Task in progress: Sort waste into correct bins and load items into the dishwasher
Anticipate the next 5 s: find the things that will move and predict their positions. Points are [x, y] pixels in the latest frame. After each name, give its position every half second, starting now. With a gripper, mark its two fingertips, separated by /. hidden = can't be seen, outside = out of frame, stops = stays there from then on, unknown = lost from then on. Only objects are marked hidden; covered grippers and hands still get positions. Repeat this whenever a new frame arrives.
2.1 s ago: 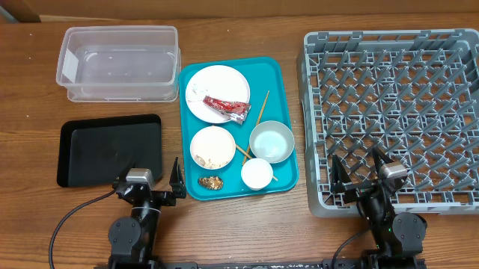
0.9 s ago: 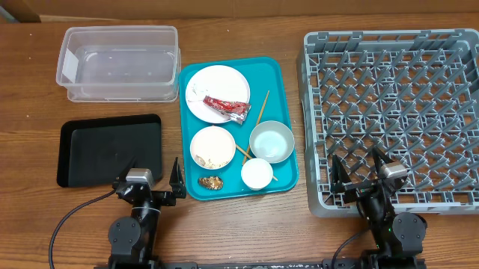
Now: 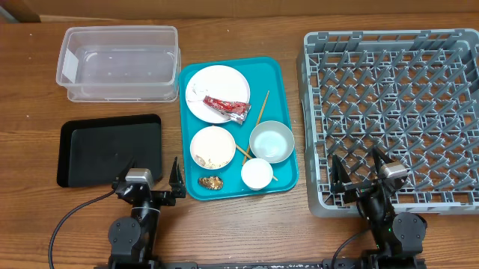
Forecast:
red foil wrapper: [227, 109] [227, 109] [227, 109] [227, 109] [227, 109] [228, 109] [229, 109] [235, 107] [237, 108] [237, 108] [228, 94]
robot's left gripper: [138, 158]/[176, 158] [136, 159]/[175, 158] [138, 123]/[177, 122] [143, 98]/[182, 94] [167, 62]/[205, 62] [204, 97]/[233, 90] [213, 111]/[237, 102] [223, 104]/[223, 104] [217, 106]/[232, 100] [218, 107]/[237, 100] [228, 98]/[228, 98]
robot's right gripper: [335, 156]/[372, 148] [340, 154]/[376, 149] [347, 141]/[385, 140] [345, 119]/[383, 124] [343, 122]/[381, 126] [343, 125]/[380, 130] [342, 127]/[380, 132] stops

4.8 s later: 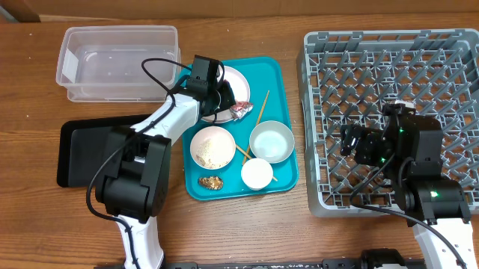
red foil wrapper: [235, 108] [219, 79] [154, 58] [149, 75] [148, 81] stops
crumpled white napkin: hidden [198, 92] [198, 92] [198, 92] hidden hidden hidden hidden [138, 60] hidden [138, 53]
robot's left gripper: [229, 99]/[229, 99] [215, 76]/[215, 76] [133, 47]/[134, 47] [135, 51]/[157, 42] [193, 70]/[217, 76] [198, 90]/[205, 92] [198, 72]/[198, 72] [142, 38]/[145, 37] [122, 51]/[144, 45] [154, 58]/[178, 55] [184, 97]/[206, 95]

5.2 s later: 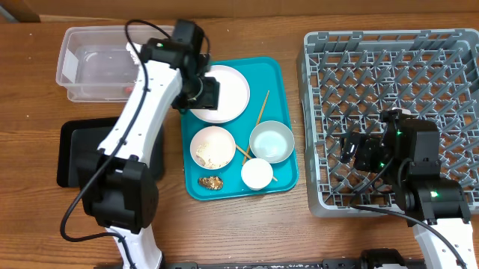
white cup: [257, 173] [257, 173] [257, 173] [257, 173] [257, 173] [257, 173] [256, 166] [256, 154] [256, 135] [265, 97] [296, 109]
robot's left gripper: [195, 106]/[217, 106] [205, 110]/[227, 111] [212, 120]/[233, 123] [217, 146]/[239, 151] [213, 159]/[238, 166] [189, 153]/[231, 159] [222, 152]/[251, 159] [244, 169]/[244, 169] [242, 130]/[242, 130] [252, 97]/[252, 97] [292, 110]/[292, 110]
robot's right gripper: [341, 139]/[379, 145] [343, 142]/[381, 148] [340, 144]/[377, 151] [341, 159]/[379, 168] [366, 164]/[405, 181] [368, 163]/[408, 180] [368, 162]/[408, 180] [369, 162]/[408, 180] [364, 134]/[400, 149] [314, 130]/[324, 116] [312, 132]/[314, 114]

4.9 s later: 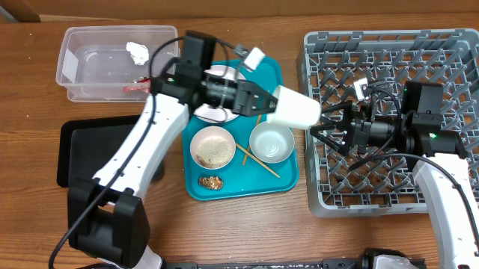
white cup: [295, 108] [300, 110] [305, 111] [311, 112] [317, 115] [323, 117] [367, 131] [411, 146] [443, 161] stops
robot's left gripper: [285, 107]/[285, 107] [298, 112]/[298, 112] [299, 109]/[299, 109] [296, 112]/[298, 112] [290, 110]/[297, 110] [229, 126]/[249, 122] [191, 117]/[215, 115] stops
robot's right gripper: [312, 132]/[315, 114] [314, 130]/[313, 113] [314, 130]/[313, 114] [313, 129]/[313, 114] [312, 127]/[314, 114] [322, 125]/[336, 125] [420, 110]/[445, 123] [452, 142]/[475, 163] [441, 148]/[464, 170] [439, 147]/[461, 170] [456, 120]/[468, 135]

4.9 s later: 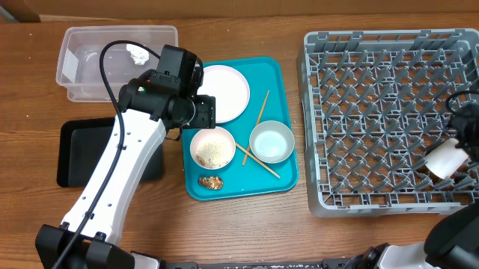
white cup: [446, 158] [443, 162] [440, 165] stops
pale pink bowl: [213, 147] [213, 147] [213, 147] [213, 147] [213, 147] [213, 147] [213, 147] [213, 147] [212, 147] [209, 146] [197, 134]
rice leftovers: [213, 154] [213, 154] [213, 154] [213, 154] [213, 154] [213, 154] [213, 154] [213, 154] [212, 154] [209, 153] [197, 140]
robot's left gripper: [187, 117]/[213, 116] [187, 117]/[213, 116] [187, 118]/[213, 117] [186, 118]/[214, 117] [186, 118]/[214, 117] [185, 121]/[214, 120] [206, 130]/[233, 132] [220, 149]/[244, 153] [228, 157]/[235, 158] [229, 155]/[229, 155] [222, 136]/[222, 136]
robot's right gripper: [449, 125]/[466, 144] [455, 124]/[468, 138] [448, 138]/[461, 152] [436, 147]/[453, 165] [424, 120]/[443, 139] [352, 115]/[377, 121] [343, 116]/[378, 123] stops

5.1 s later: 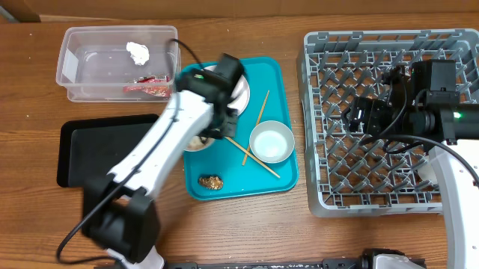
pale pink bowl: [195, 131] [156, 132] [137, 129] [132, 123] [127, 117] [127, 117] [138, 120] [190, 134] [214, 141] stops
rice leftovers: [195, 137] [153, 140] [135, 143] [132, 146] [129, 150] stops
robot's left gripper: [213, 132]/[213, 132] [165, 120]/[165, 120] [144, 129]/[144, 129] [131, 121]/[131, 121] [127, 119]/[127, 119] [127, 118]/[127, 118] [133, 118]/[133, 118] [203, 134]/[203, 134] [234, 149]/[234, 149] [232, 151]/[233, 152] [222, 147]/[232, 150]

